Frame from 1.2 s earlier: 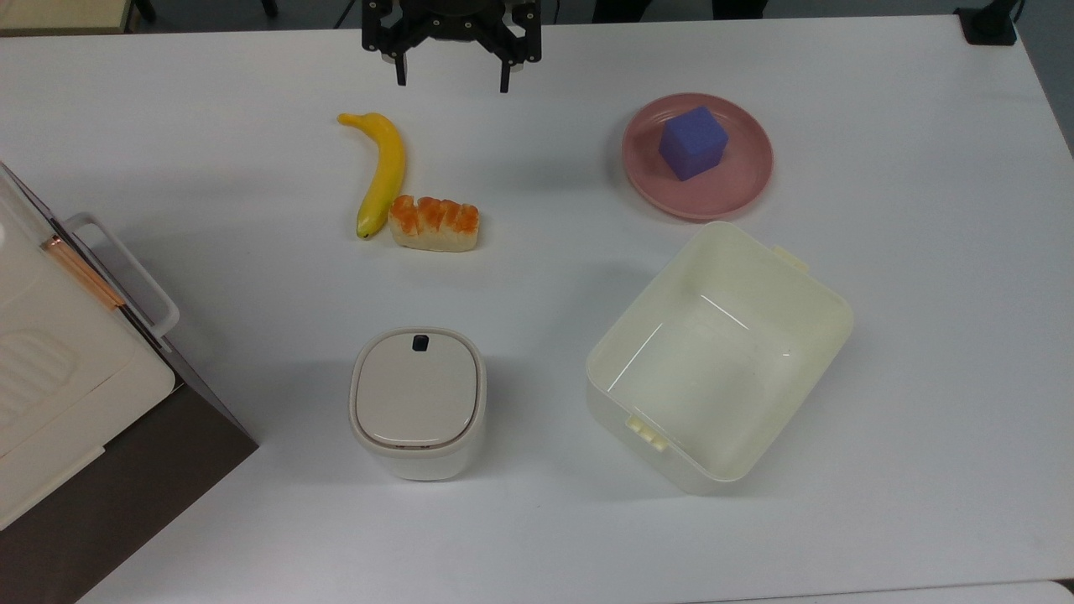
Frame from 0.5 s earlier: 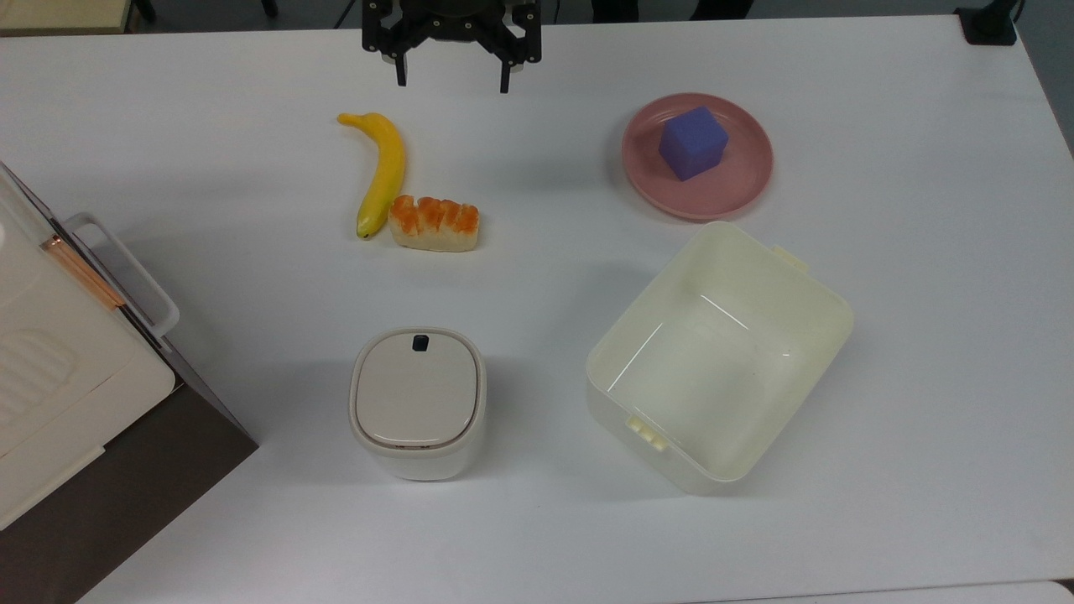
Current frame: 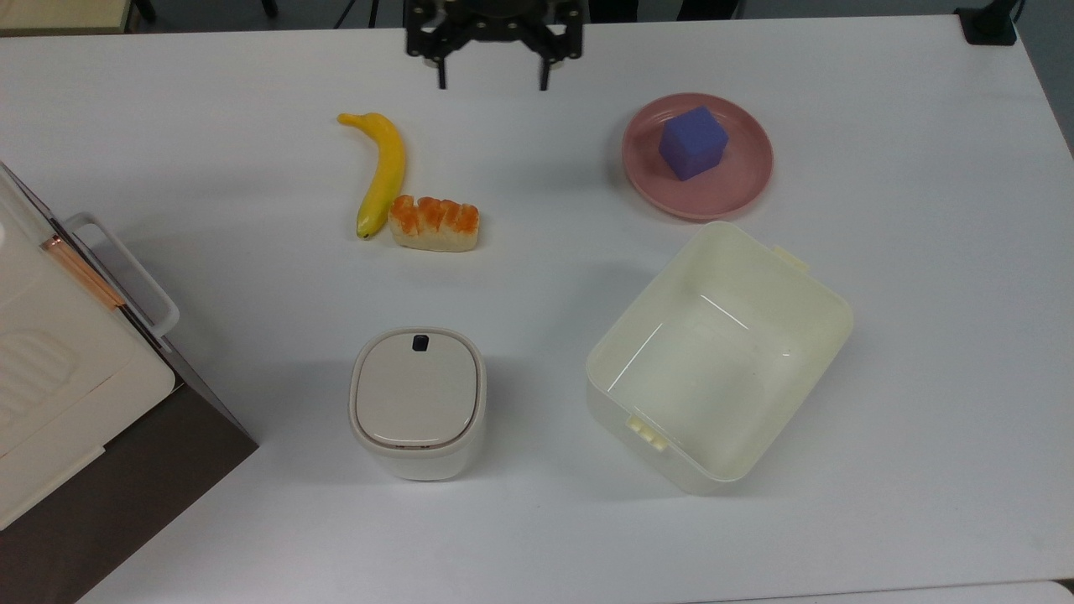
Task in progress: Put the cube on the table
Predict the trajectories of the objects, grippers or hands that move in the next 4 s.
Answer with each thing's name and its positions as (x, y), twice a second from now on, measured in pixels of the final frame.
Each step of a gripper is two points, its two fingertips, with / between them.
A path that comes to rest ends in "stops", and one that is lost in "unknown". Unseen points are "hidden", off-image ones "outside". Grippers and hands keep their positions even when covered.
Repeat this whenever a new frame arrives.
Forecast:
blue cube: (693, 143) (693, 143) (693, 143) (693, 143) (693, 143) (692, 144) (676, 137) (567, 199) (524, 245)
black robot gripper: (443, 89)/(544, 91) (565, 85)/(657, 70) (649, 89)/(727, 63) (665, 115)/(739, 87) (663, 143)/(734, 116) (674, 144)/(721, 126) (656, 134)/(705, 118) (539, 180)/(606, 170) (461, 188)/(544, 183)

